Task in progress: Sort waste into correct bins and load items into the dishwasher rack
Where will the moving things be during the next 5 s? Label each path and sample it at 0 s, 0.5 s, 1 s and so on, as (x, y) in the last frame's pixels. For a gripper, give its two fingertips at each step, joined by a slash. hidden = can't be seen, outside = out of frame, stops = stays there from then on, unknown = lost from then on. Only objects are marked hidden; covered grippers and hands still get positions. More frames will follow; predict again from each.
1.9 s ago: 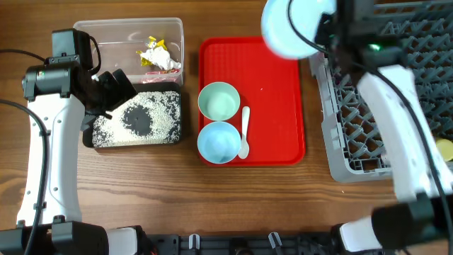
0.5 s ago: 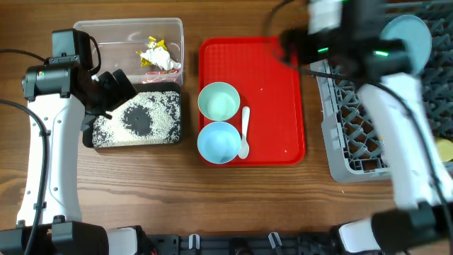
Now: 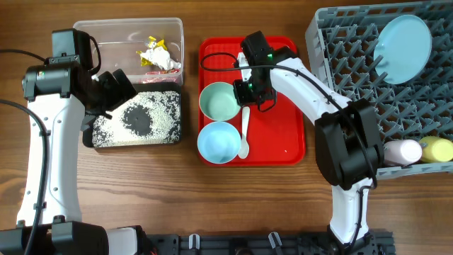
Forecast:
pale green bowl: (219, 101) (297, 64) (374, 27) (370, 28) (355, 38) (350, 45) (346, 51) (341, 57) hidden hidden hidden
light blue bowl: (219, 142) (220, 143) (222, 144) (222, 144) (222, 144) (222, 144) (222, 144) (222, 144) (303, 112) (385, 81) (373, 89)
robot's right gripper: (239, 103)/(242, 102) (370, 9)/(370, 9) (378, 19)/(379, 19) (373, 17)/(373, 17) (353, 26)/(367, 16) (318, 5)/outside (228, 109)/(245, 101) (241, 141)/(242, 140) (380, 57)/(380, 57) (394, 84)/(394, 84) (391, 84)/(391, 84)

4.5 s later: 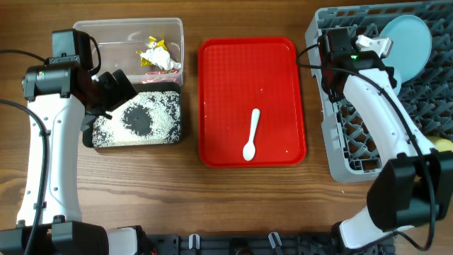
light blue bowl: (385, 81) (373, 89) (361, 97) (348, 106) hidden (348, 106) stops
white plastic spoon: (251, 135) (251, 135) (251, 135) (251, 135) (251, 135) (257, 131) (290, 129) (357, 134) (377, 138) (369, 140) (369, 140)
robot's right gripper: (394, 84)/(394, 84) (391, 84)/(391, 84) (361, 91)/(389, 85) (325, 82)/(367, 83) (230, 124)/(256, 120) (247, 139)/(252, 139) (277, 101)/(279, 101) (387, 128)/(388, 130) (381, 109)/(392, 131) (437, 31)/outside (352, 74)/(391, 83)

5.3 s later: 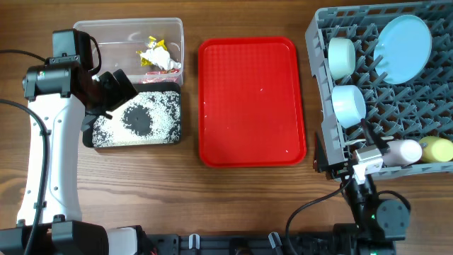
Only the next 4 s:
robot's left gripper: (98, 116)/(131, 94) (98, 116)/(131, 94) (124, 76)/(160, 68) (117, 133)/(153, 129) (122, 140)/(156, 137) stops
robot's right gripper: (316, 132)/(359, 119) (310, 135)/(348, 126) stops

